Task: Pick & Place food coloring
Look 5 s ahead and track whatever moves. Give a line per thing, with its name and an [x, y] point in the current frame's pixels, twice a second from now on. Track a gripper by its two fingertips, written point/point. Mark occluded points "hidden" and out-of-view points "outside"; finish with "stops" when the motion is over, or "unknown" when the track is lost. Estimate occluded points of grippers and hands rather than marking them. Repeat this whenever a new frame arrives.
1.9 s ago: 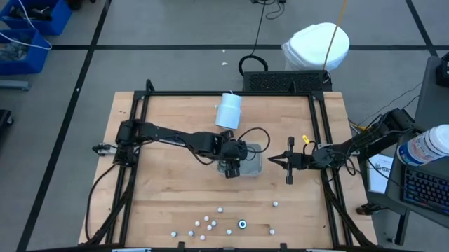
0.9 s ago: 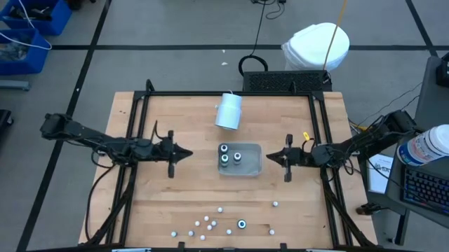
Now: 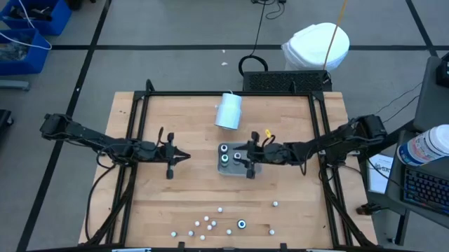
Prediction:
robot's right gripper: [232, 157]/[233, 148] [237, 162]/[238, 150] [237, 159]/[239, 148] [234, 159]/[237, 149] [233, 159]/[235, 150] [232, 159]/[234, 151] [232, 160]/[233, 155] [230, 152]/[232, 148] [230, 153]/[232, 148] [229, 152]/[232, 145] [230, 148]/[233, 138]

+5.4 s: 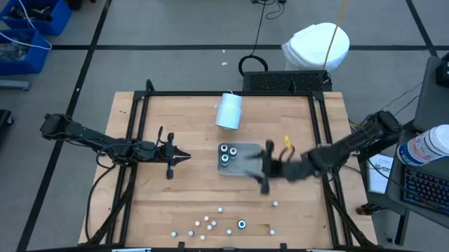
robot's right gripper: [242, 172]/[244, 160] [243, 218]/[243, 205] [239, 226]/[238, 213] [240, 219]/[239, 207] [242, 210]/[242, 197] [242, 233]/[239, 220] [242, 231]/[239, 219] [242, 231]/[239, 219] [241, 234]/[238, 222] [239, 235]/[236, 223] [238, 230]/[237, 224]

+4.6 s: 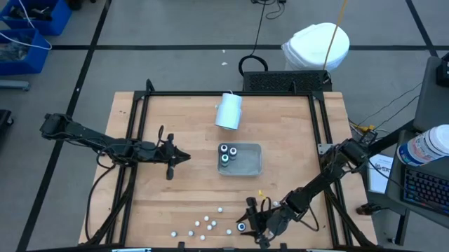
large blue food coloring bottle with white cap: [241, 227] [240, 224] [235, 184] [235, 164] [235, 163] [232, 163] stops
robot's right gripper: [239, 234]/[236, 223] [237, 228]/[236, 222] [231, 175]/[232, 169] [231, 165]/[232, 160] [231, 164]/[232, 159] [230, 163]/[232, 158] [228, 164]/[229, 158] [228, 167]/[230, 160] [227, 167]/[229, 156] [248, 172]/[248, 162] [262, 169]/[262, 168]

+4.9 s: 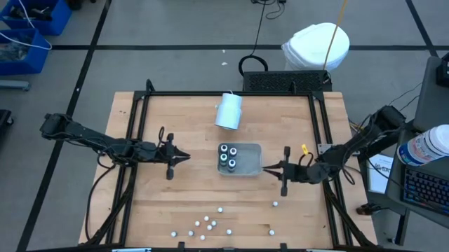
small dark vial with white cap: [275, 204] [275, 204] [275, 204] [275, 204] [275, 204] [274, 203] [272, 203] [261, 188] [251, 172] [242, 160] [240, 160]
robot's right gripper: [262, 169]/[262, 168] [269, 187]/[269, 186] [279, 203]/[275, 193] [276, 210]/[273, 199] [275, 211]/[272, 202] [274, 206]/[272, 201] [272, 205]/[271, 203] [249, 177]/[249, 175] [242, 157]/[243, 155] [239, 160]/[240, 158] [239, 159]/[239, 158]

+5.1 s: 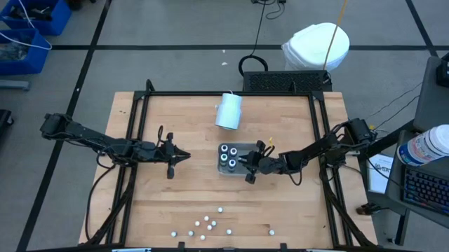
robot's right gripper: [239, 159]/[239, 158] [239, 159]/[240, 158] [238, 160]/[240, 157] [240, 160]/[241, 157] [266, 180]/[266, 179] [271, 201]/[271, 201] [268, 231]/[267, 228] [275, 240]/[272, 228] [275, 239]/[273, 228] [272, 237]/[270, 226] [272, 235]/[271, 227]

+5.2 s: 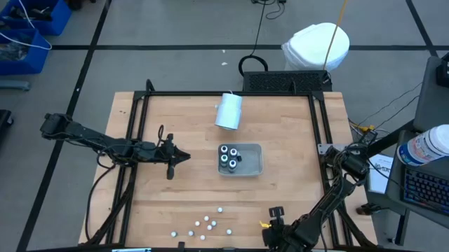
robot's left gripper: [191, 156]/[191, 158] [191, 156]/[191, 158] [191, 156]/[191, 158] [191, 156]/[191, 158] [191, 156]/[191, 158] [191, 156]/[191, 158] [191, 156]/[191, 158] [192, 153]/[192, 155] [202, 165]/[202, 167] [215, 197]/[215, 199] [226, 209]/[224, 217]
robot's right gripper: [272, 233]/[271, 228] [268, 230]/[267, 228] [252, 176]/[252, 173] [251, 157]/[251, 155] [250, 160]/[250, 158] [249, 161]/[249, 156] [248, 157]/[248, 150] [262, 162]/[262, 161] [269, 164]/[269, 164] [273, 163]/[273, 163] [273, 164]/[273, 164]

